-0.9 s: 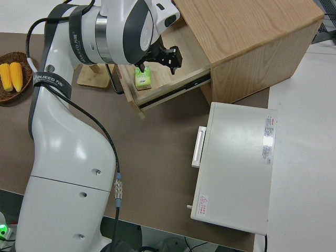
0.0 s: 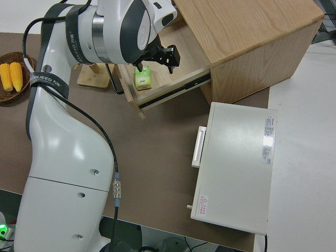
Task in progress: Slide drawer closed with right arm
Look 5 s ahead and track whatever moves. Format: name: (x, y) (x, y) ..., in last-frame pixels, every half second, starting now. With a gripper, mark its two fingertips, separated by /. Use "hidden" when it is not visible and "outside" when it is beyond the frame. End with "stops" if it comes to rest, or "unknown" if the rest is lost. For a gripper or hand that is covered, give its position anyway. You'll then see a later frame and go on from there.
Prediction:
black robot gripper: (141, 71)/(171, 74) (141, 71)/(170, 74) (145, 74)/(166, 75) (154, 79)/(156, 79) (135, 80)/(137, 80) (116, 81)/(118, 82) (90, 84)/(92, 83) (81, 88)/(84, 86) (84, 93)/(87, 91) (89, 96)/(92, 94) (101, 92)/(104, 90)

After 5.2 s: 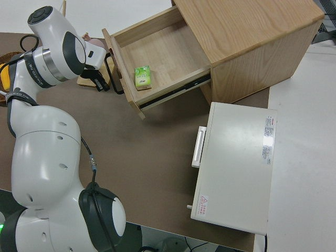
wooden drawer with black handle: (159, 61) (174, 54) (188, 48) (202, 42) (211, 38) (218, 35) (224, 32) stops
small green carton: (143, 78) (158, 71) (173, 64) (187, 58) (196, 54) hidden hidden hidden hidden hidden hidden
black robot gripper: (106, 91)/(109, 89) (122, 83)/(126, 81) (139, 76)/(143, 74) (156, 69)/(159, 67) (166, 70)/(169, 67) (174, 70)/(178, 67) (183, 70)/(187, 67) (179, 69)/(183, 66) (173, 68)/(177, 66) (155, 73)/(158, 71) (137, 77)/(139, 77)

